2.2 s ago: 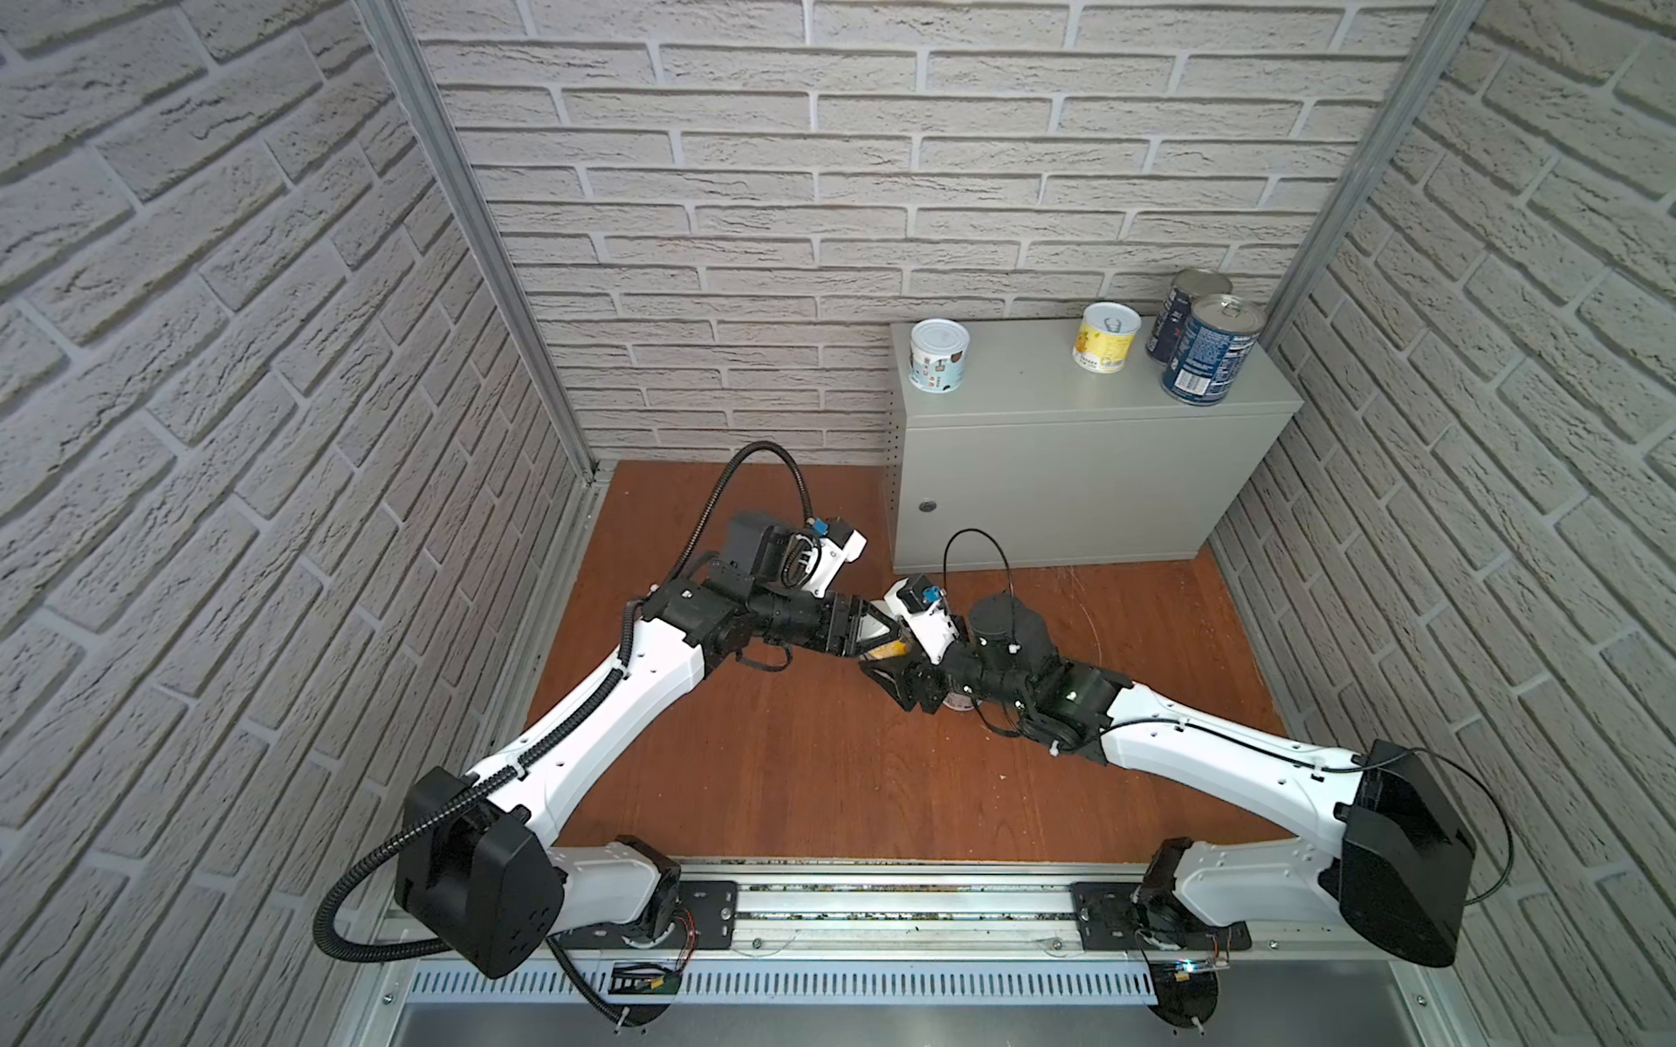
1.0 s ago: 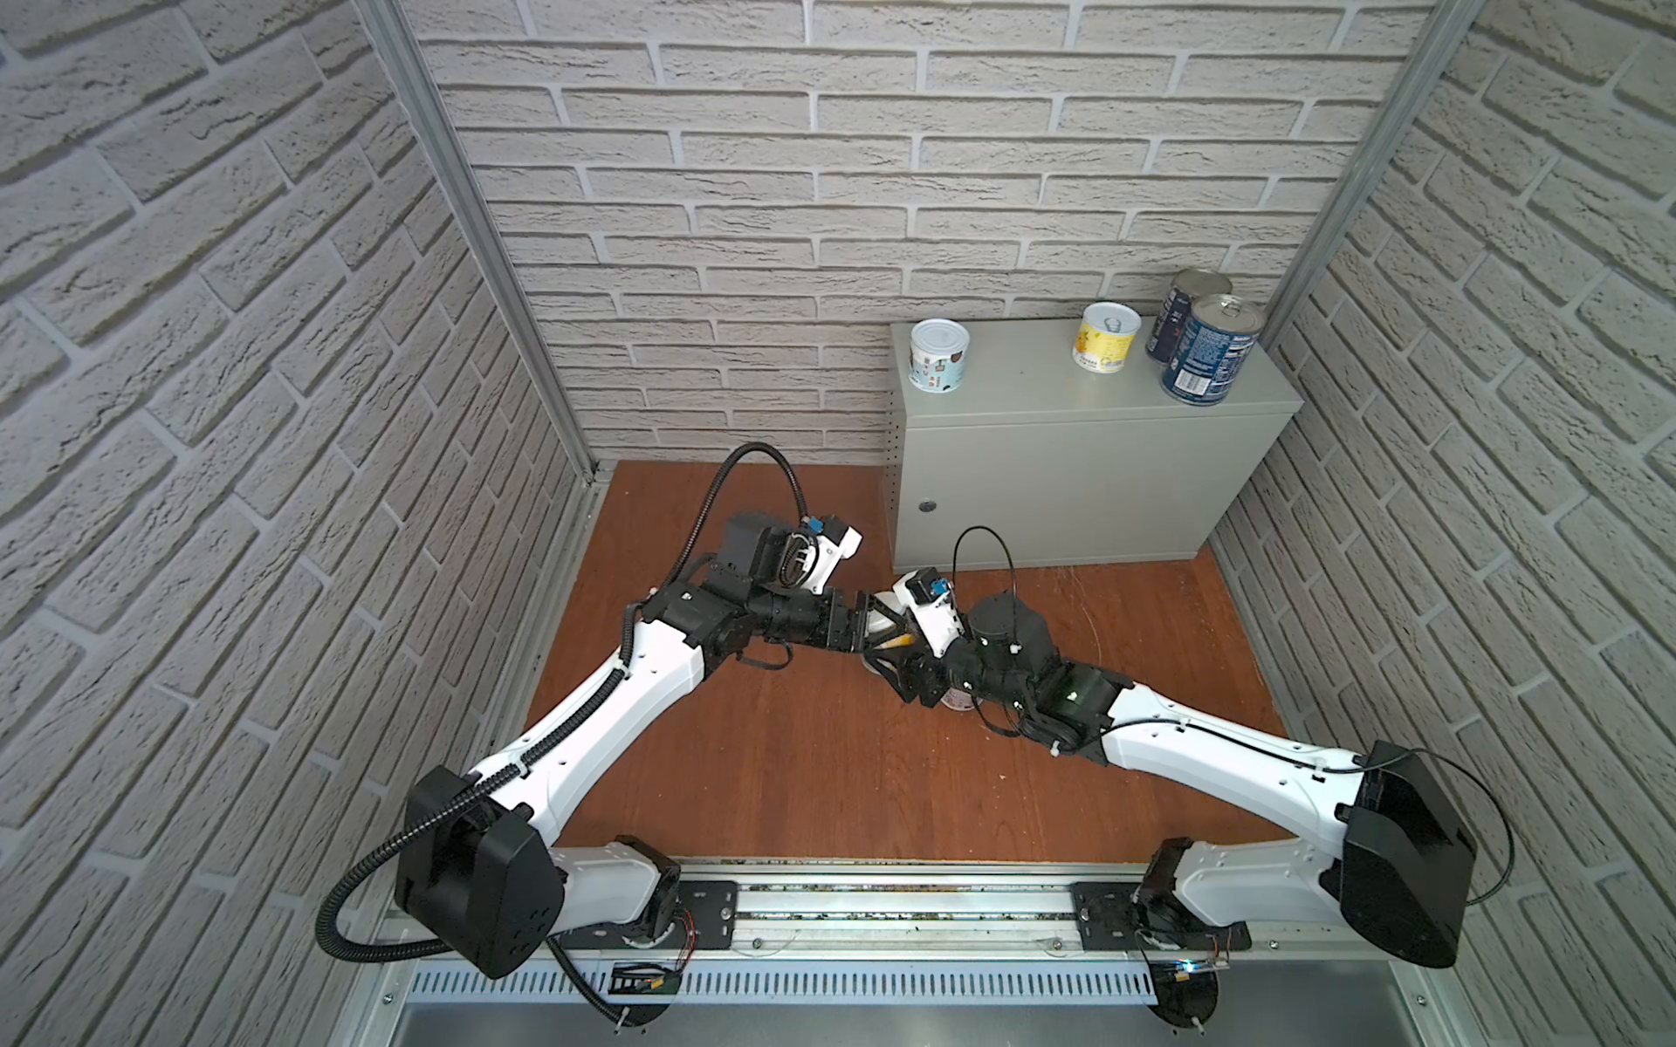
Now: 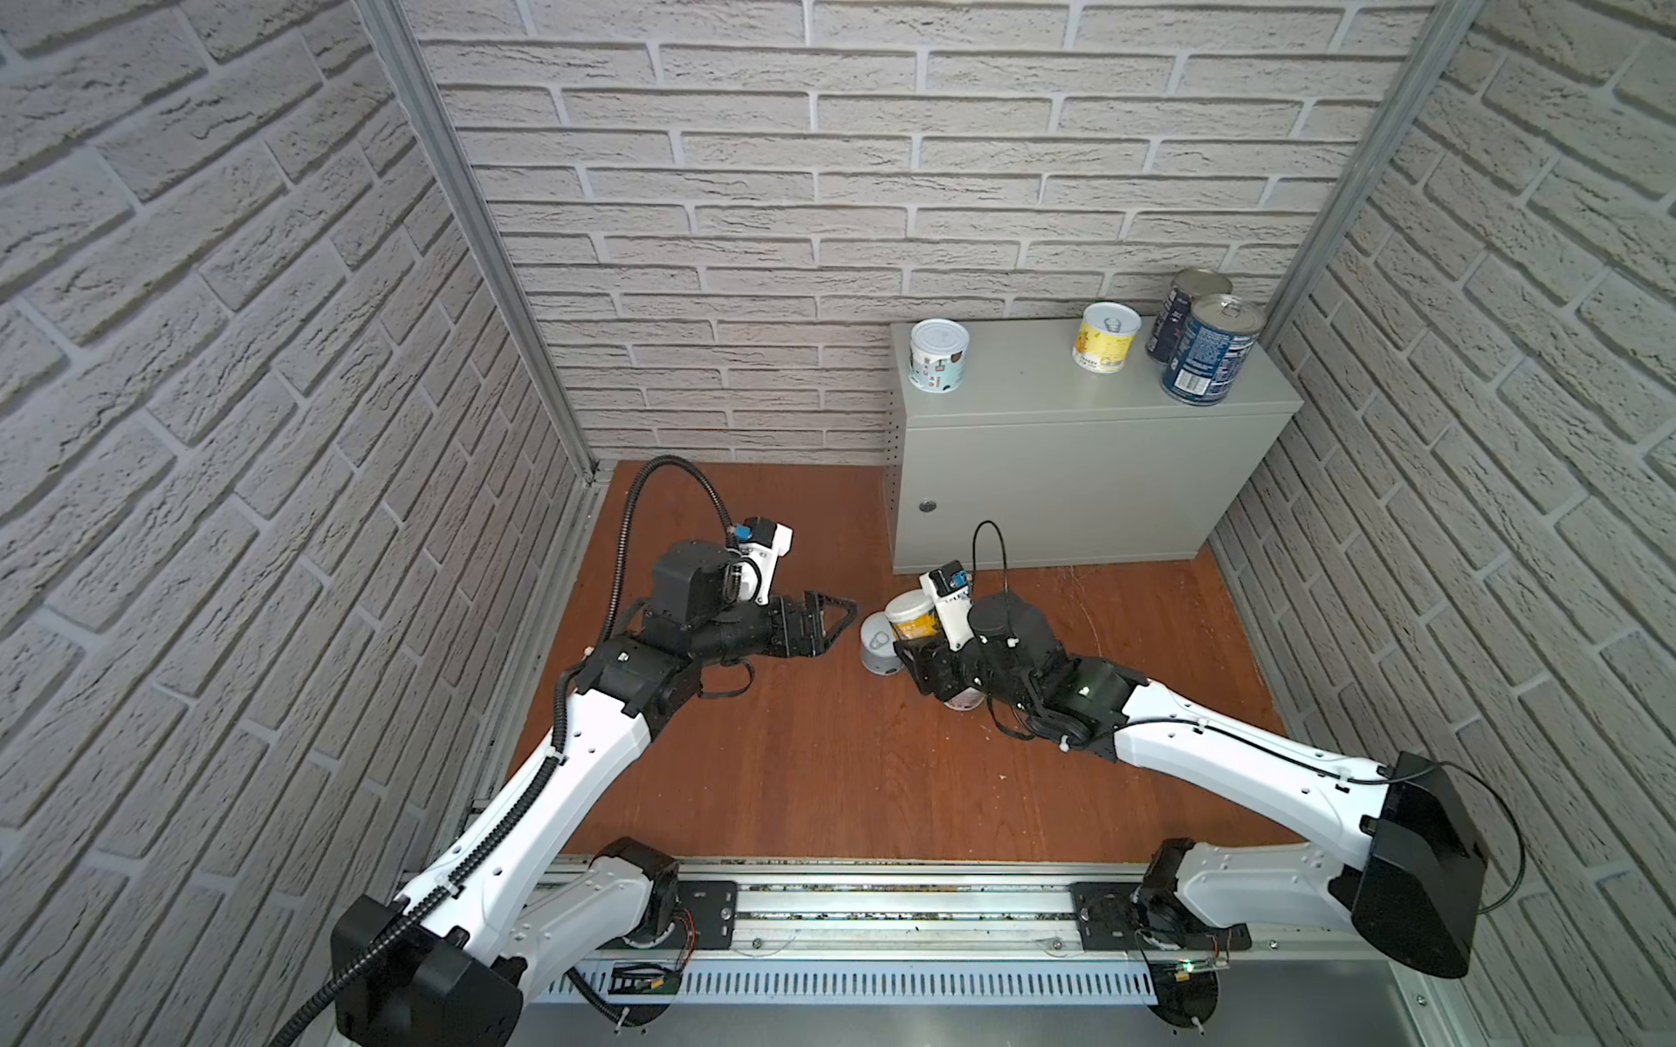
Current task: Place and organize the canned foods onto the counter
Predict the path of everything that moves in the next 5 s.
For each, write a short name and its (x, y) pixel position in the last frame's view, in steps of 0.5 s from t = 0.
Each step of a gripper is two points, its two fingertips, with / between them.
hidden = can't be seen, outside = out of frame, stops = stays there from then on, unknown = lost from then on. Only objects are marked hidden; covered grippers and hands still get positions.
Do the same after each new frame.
orange-yellow can: (917, 620) (951, 606) (988, 577) (1054, 504) (1098, 421) (1147, 378) (1163, 372) (1150, 382) (1142, 378) (1134, 368) (1125, 358)
right gripper: (893, 644)/(932, 620) (930, 627)/(972, 612) (965, 598)/(1010, 586) (1022, 522)/(1077, 517) (1065, 435)/(1121, 434) (1111, 386)/(1169, 391) (1127, 378)/(1184, 386) (1114, 389)/(1171, 397) (1108, 386)/(1164, 393) (1105, 375)/(1159, 380) (1100, 366)/(1152, 369)

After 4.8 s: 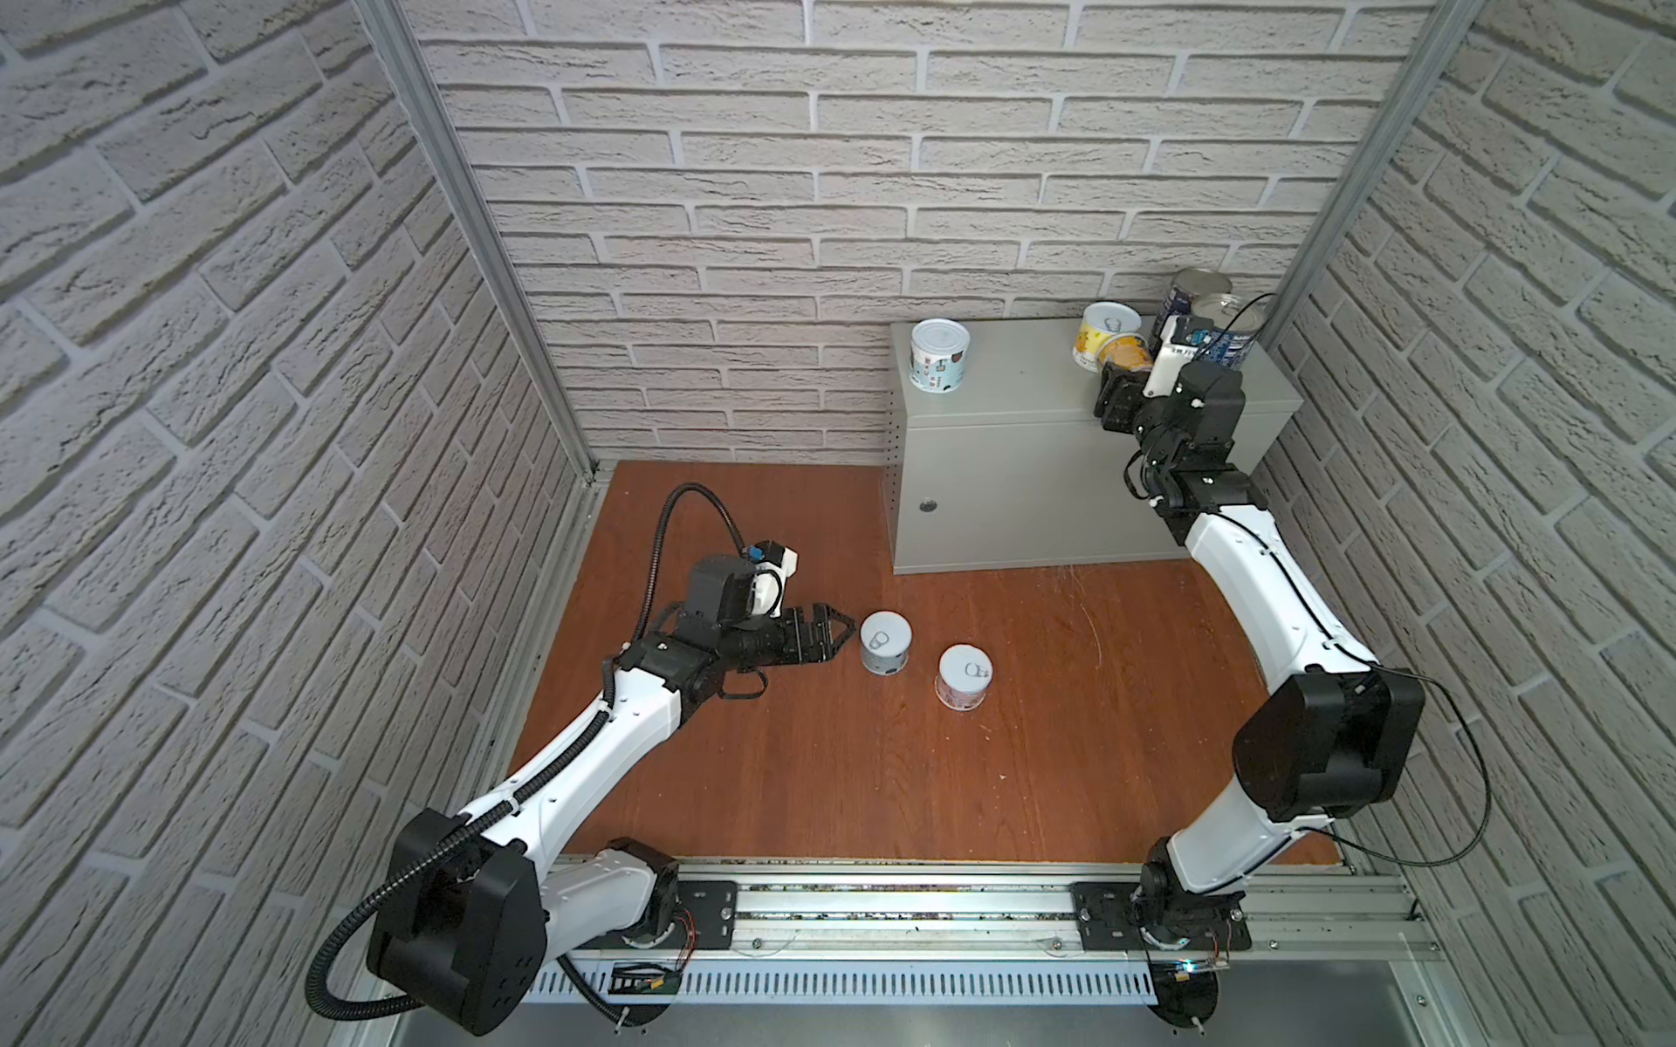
orange-yellow can: (1129, 361) (1119, 354) (1121, 358) (1112, 392) (1097, 440) (1059, 521) (998, 608) (944, 648) (903, 683) (882, 703) (872, 701)
left gripper: (851, 631)/(856, 618) (851, 631)/(856, 618) (851, 631)/(856, 618) (873, 605)/(877, 589) (910, 572)/(913, 556) (922, 567)/(924, 551) (919, 580)/(924, 565) (887, 597)/(894, 578) (851, 619)/(860, 598) (827, 645)/(837, 624) (844, 677)/(853, 653)
right gripper: (1102, 369)/(1155, 372) (1095, 362)/(1148, 364) (1095, 366)/(1147, 369) (1090, 397)/(1136, 394) (1080, 446)/(1117, 436) (1044, 529)/(1075, 515) (983, 614)/(1011, 600) (931, 655)/(952, 636) (894, 691)/(905, 666) (874, 706)/(879, 680) (889, 697)/(896, 674)

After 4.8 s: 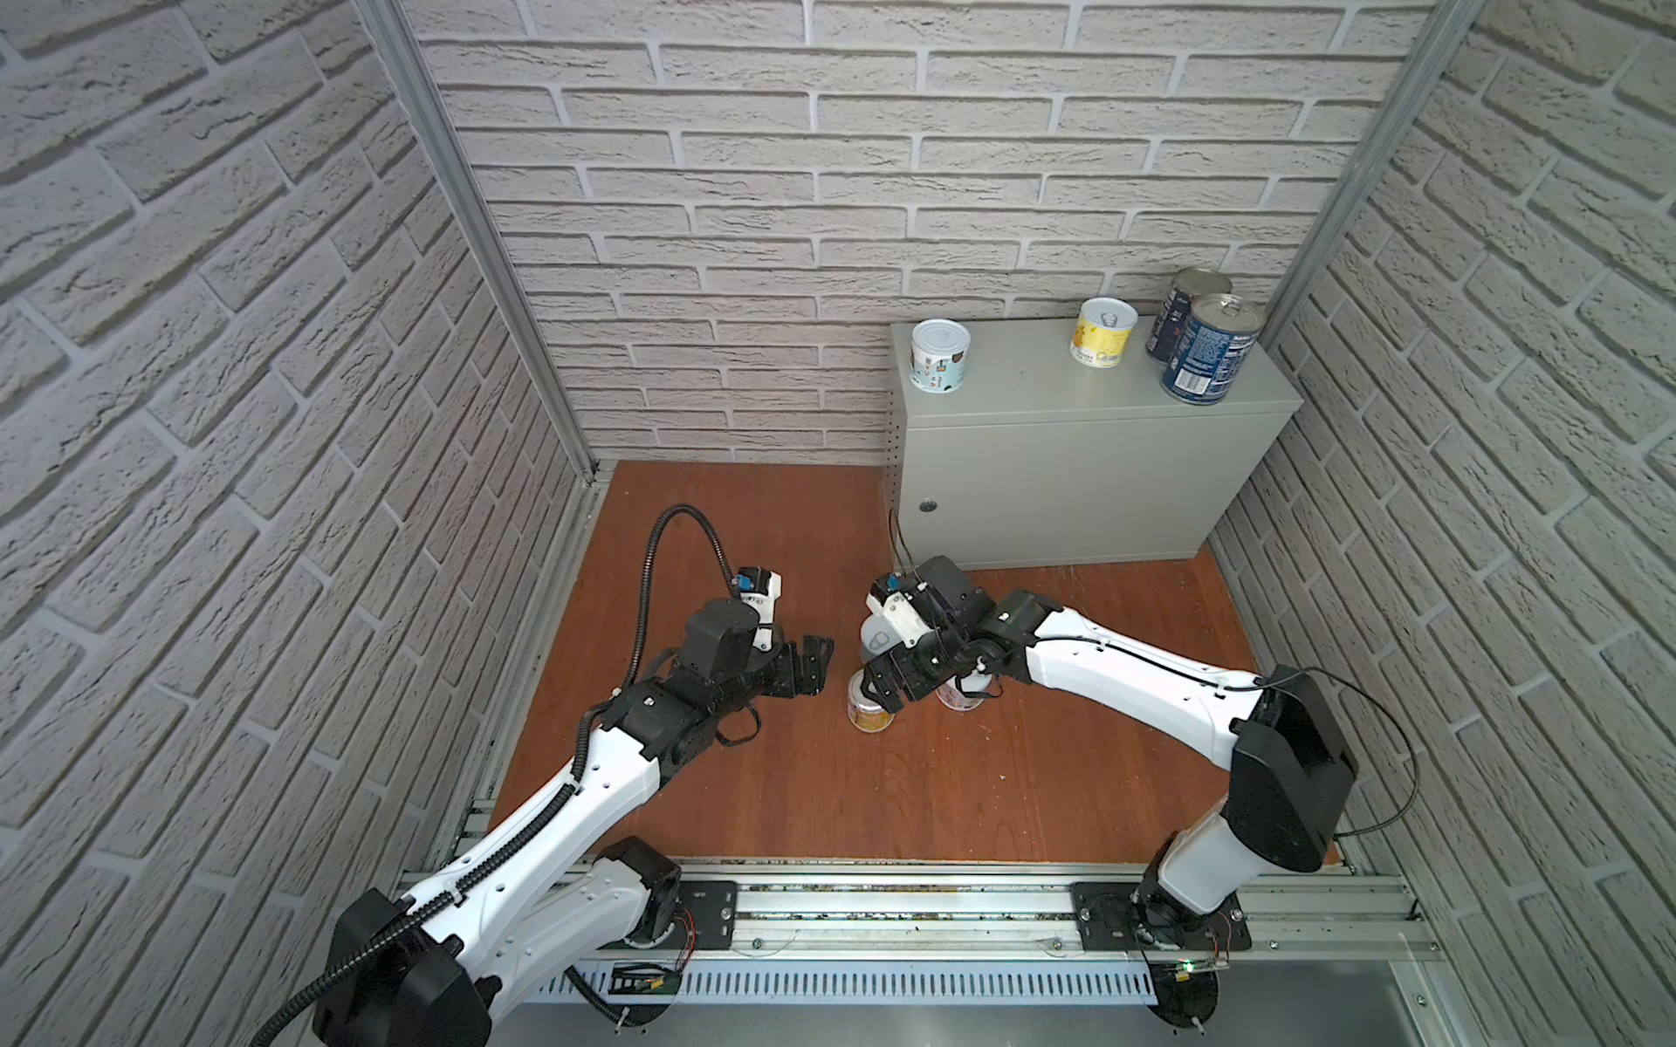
orange-yellow can: (872, 701) (872, 701) (872, 701) (866, 691) (859, 666) (885, 655) (903, 656) (917, 650) (918, 645) (922, 640) (929, 614)
left gripper: (825, 660)/(835, 639) (883, 712)/(888, 681) (884, 716)/(890, 682) (875, 706)/(883, 673) (869, 677)/(878, 648) (893, 659)/(905, 637) (912, 657)/(922, 639) (928, 655)/(938, 640) (927, 642)/(934, 626) (918, 619)/(923, 601) (858, 569)/(863, 554)
right gripper: (864, 696)/(870, 670) (938, 699)/(948, 681) (965, 706)/(981, 690) (962, 710)/(978, 694) (934, 719)/(952, 704) (908, 699)/(934, 682) (897, 688)/(933, 661) (894, 680)/(936, 650) (897, 675)/(939, 646) (901, 668)/(943, 643) (905, 639)/(950, 619)

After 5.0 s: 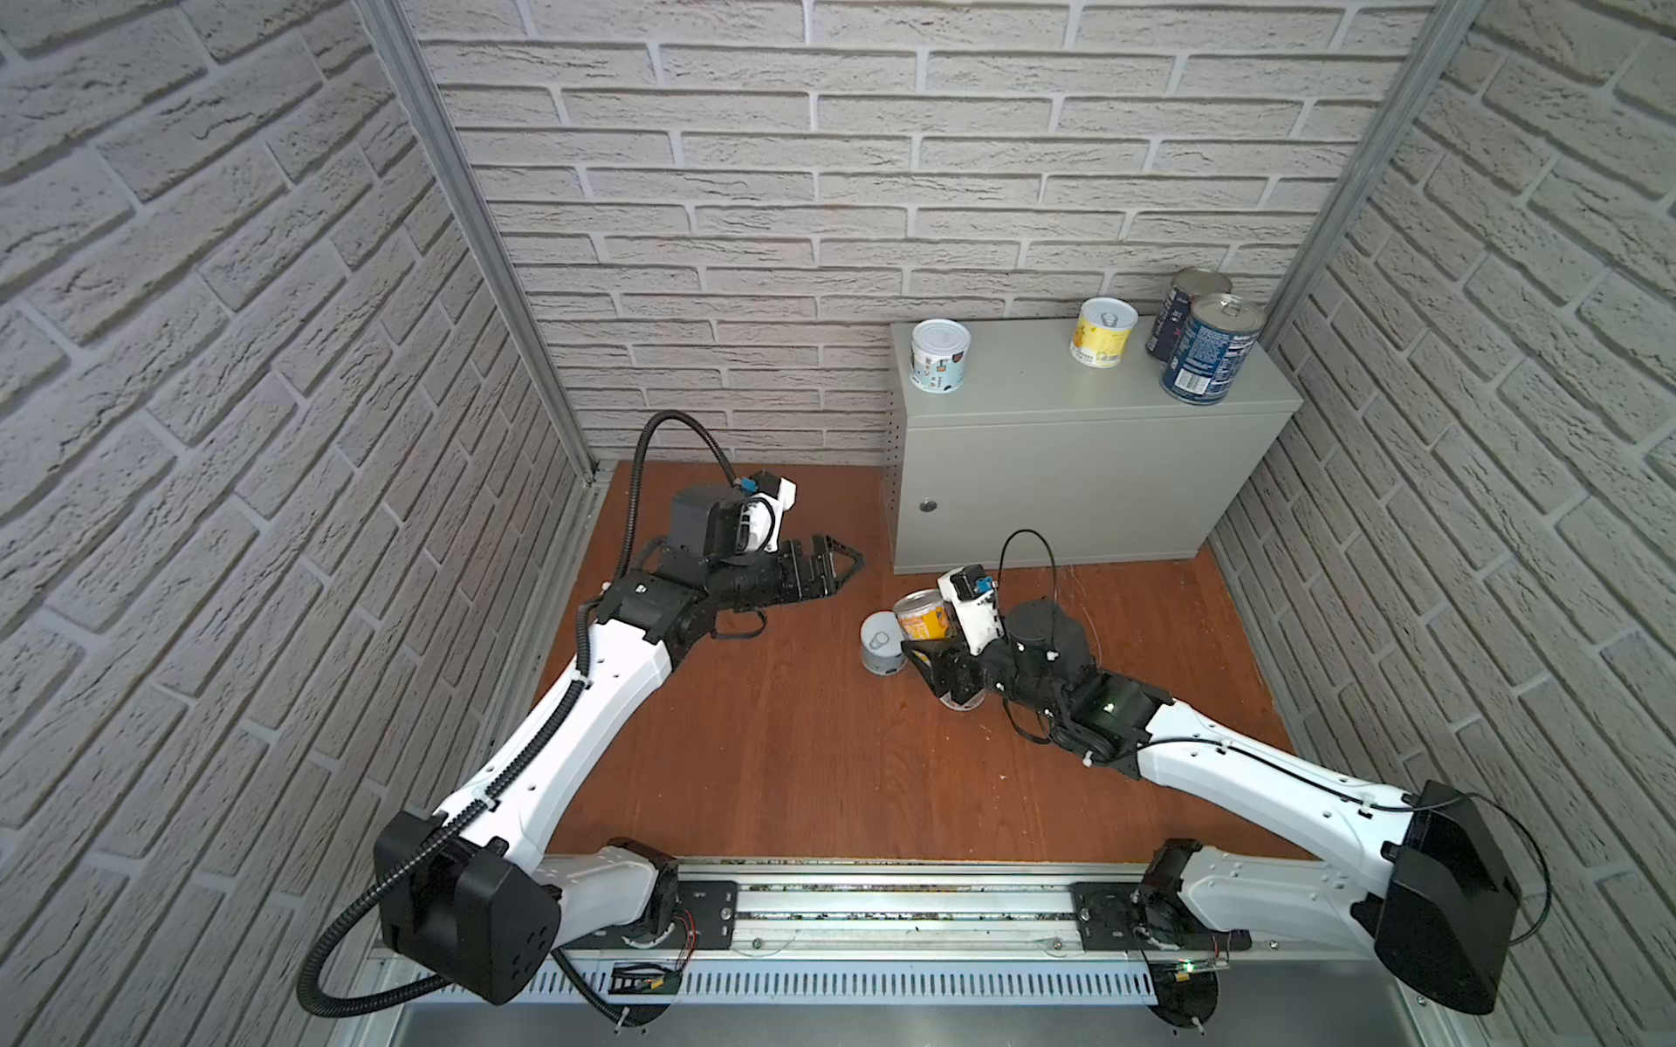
orange-yellow can: (924, 620) (985, 521) (1070, 412) (1133, 371) (1135, 364) (1123, 360) stops
left gripper: (859, 568)/(864, 552) (848, 586)/(854, 571) (842, 593)/(847, 577) (836, 596)/(844, 581) (840, 597)/(848, 581) (846, 597)/(854, 581) (856, 602)/(862, 586) (884, 619)/(892, 601) (897, 638)/(905, 614) (898, 657)/(906, 626) (895, 662)/(909, 628)
right gripper: (901, 647)/(945, 626) (956, 542)/(1008, 529) (1037, 433)/(1091, 431) (1099, 390)/(1152, 394) (1098, 385)/(1156, 389) (1083, 385)/(1148, 388) (1089, 387)/(1155, 393) (1104, 475)/(1176, 469) (1094, 573)/(1161, 563) (1068, 670)/(1125, 662) (1061, 670)/(1115, 665)

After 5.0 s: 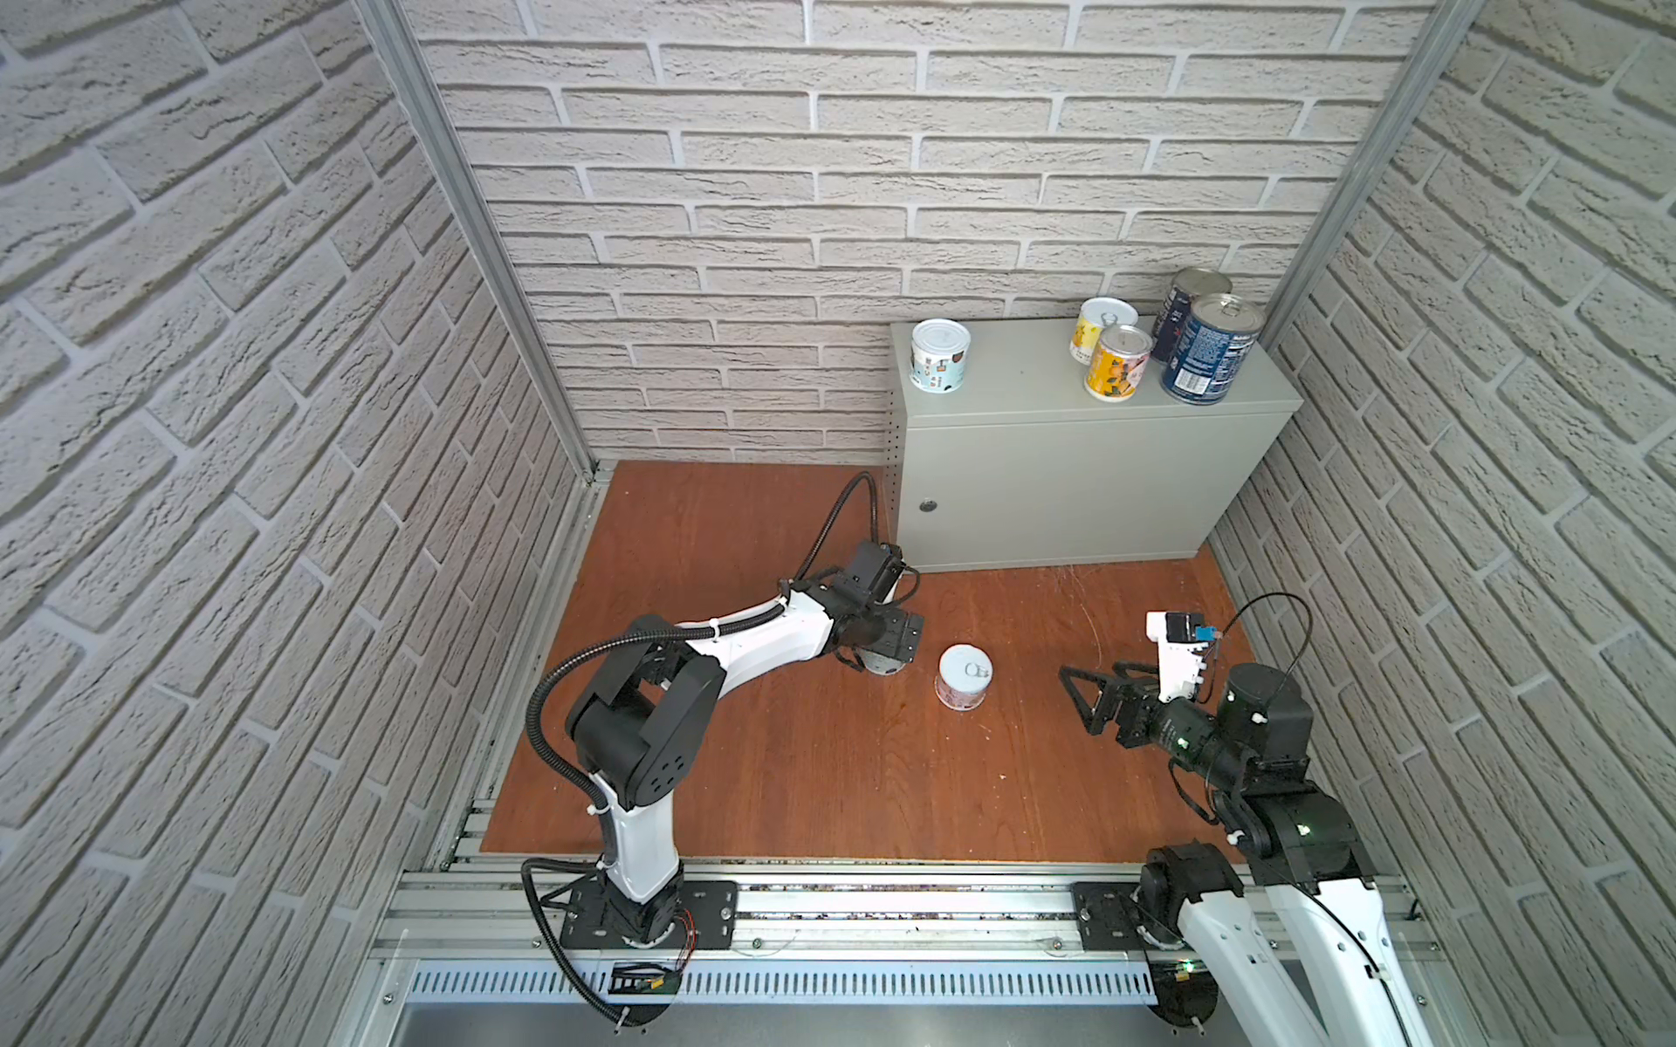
left gripper: (896, 662)/(909, 628) (893, 662)/(909, 631) (889, 662)/(905, 631) (890, 661)/(900, 633) (888, 653)/(896, 630) (894, 640)/(902, 622) (906, 633)/(911, 617) stops
right gripper: (1061, 670)/(1116, 665) (1061, 673)/(1113, 667) (1036, 662)/(1082, 657) (980, 657)/(1022, 647) (947, 661)/(986, 647) (919, 669)/(959, 649) (898, 664)/(944, 645) (887, 659)/(934, 638) (878, 655)/(925, 629) stops

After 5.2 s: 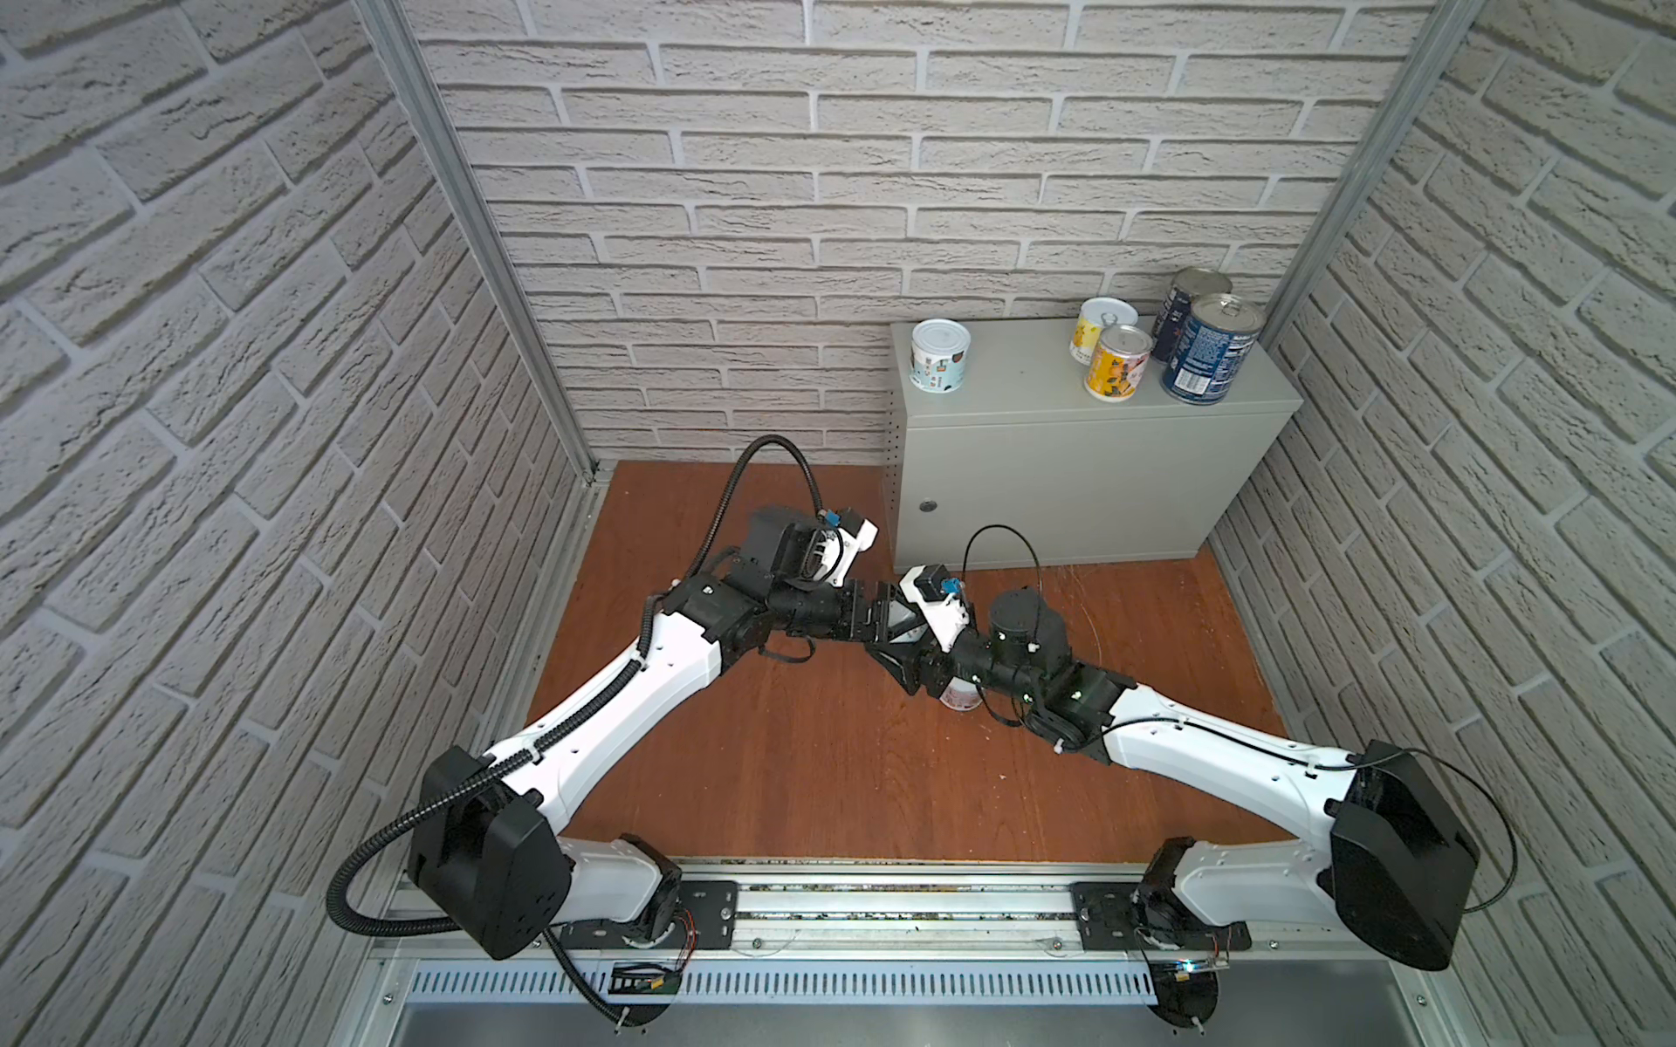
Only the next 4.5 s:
short pale teal can: (906, 628) (921, 623) (945, 611) (969, 582) (994, 510) (1026, 431) (1021, 408) (1011, 395) (1016, 372) (1027, 351)
left gripper: (914, 626)/(917, 607) (892, 620)/(898, 605) (868, 623)/(876, 608) (853, 633)/(861, 618) (848, 643)/(855, 627) (842, 642)/(849, 626) (835, 639)/(845, 622) stops
right gripper: (872, 647)/(922, 623) (890, 634)/(939, 619) (918, 616)/(967, 609) (939, 584)/(993, 581) (958, 510)/(1020, 512) (989, 427)/(1052, 433) (987, 404)/(1047, 411) (980, 392)/(1037, 398) (989, 365)/(1042, 374) (1003, 340)/(1053, 351)

